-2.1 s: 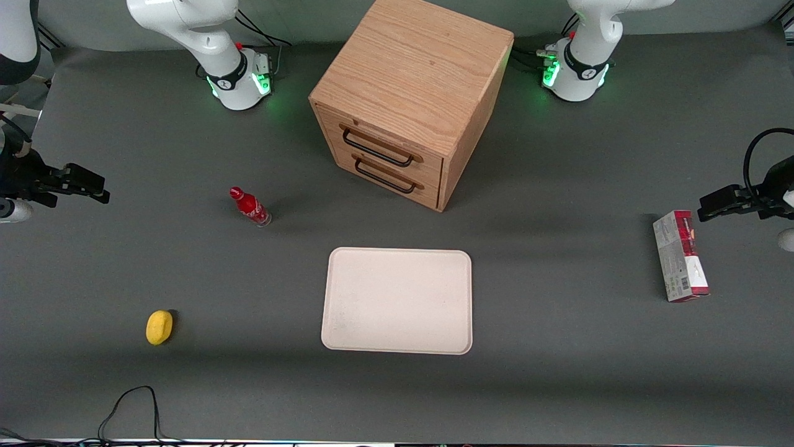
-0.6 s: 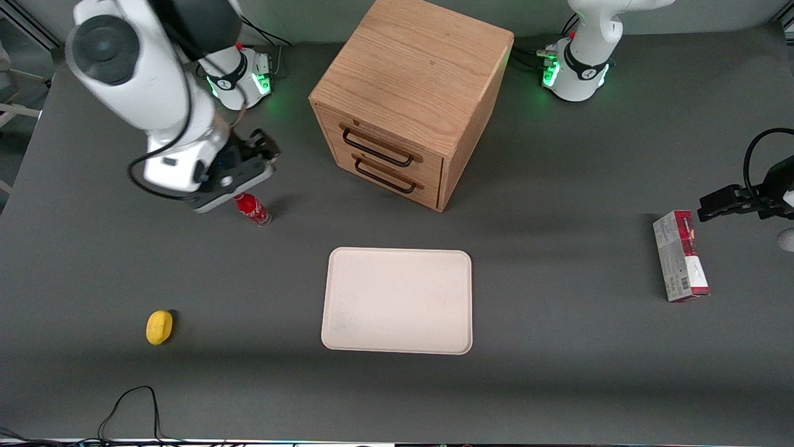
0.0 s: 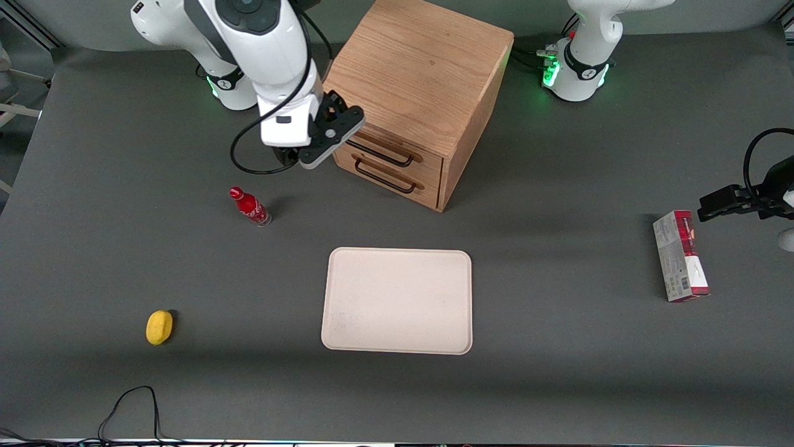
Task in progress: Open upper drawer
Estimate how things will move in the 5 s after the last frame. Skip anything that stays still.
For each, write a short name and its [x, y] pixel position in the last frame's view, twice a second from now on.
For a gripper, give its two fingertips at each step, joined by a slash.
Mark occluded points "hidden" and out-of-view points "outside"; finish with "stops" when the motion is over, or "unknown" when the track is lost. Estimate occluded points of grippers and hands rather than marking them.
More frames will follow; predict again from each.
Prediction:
wooden upper drawer with black handle: [406, 97] [406, 97] [406, 97] [406, 97] [406, 97] [405, 98] [402, 102] [400, 107] [395, 116] [387, 130] [379, 144]
gripper: [304, 162]/[337, 133] [337, 160]/[366, 129] [347, 159]/[372, 124] [346, 163]/[370, 128] [349, 175]/[372, 143] [351, 181]/[373, 150] [354, 186]/[376, 155] [352, 195]/[373, 163] [339, 206]/[361, 175] [334, 220]/[357, 188] [323, 240]/[346, 207]

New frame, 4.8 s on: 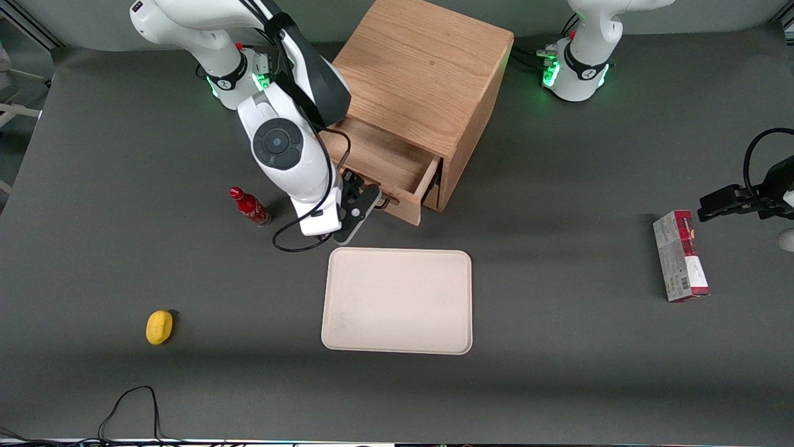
wooden upper drawer with black handle: [383, 137] [374, 152] [368, 163] [362, 174] [356, 186] stops
gripper: [333, 230]/[356, 198] [319, 246]/[343, 214] [312, 259]/[337, 227] [303, 270]/[329, 238] [292, 279]/[320, 248] [289, 283]/[318, 252] [268, 272]/[300, 237] [157, 254]/[200, 225] [100, 233]/[151, 218] [66, 219]/[113, 210] [63, 219]/[110, 211]

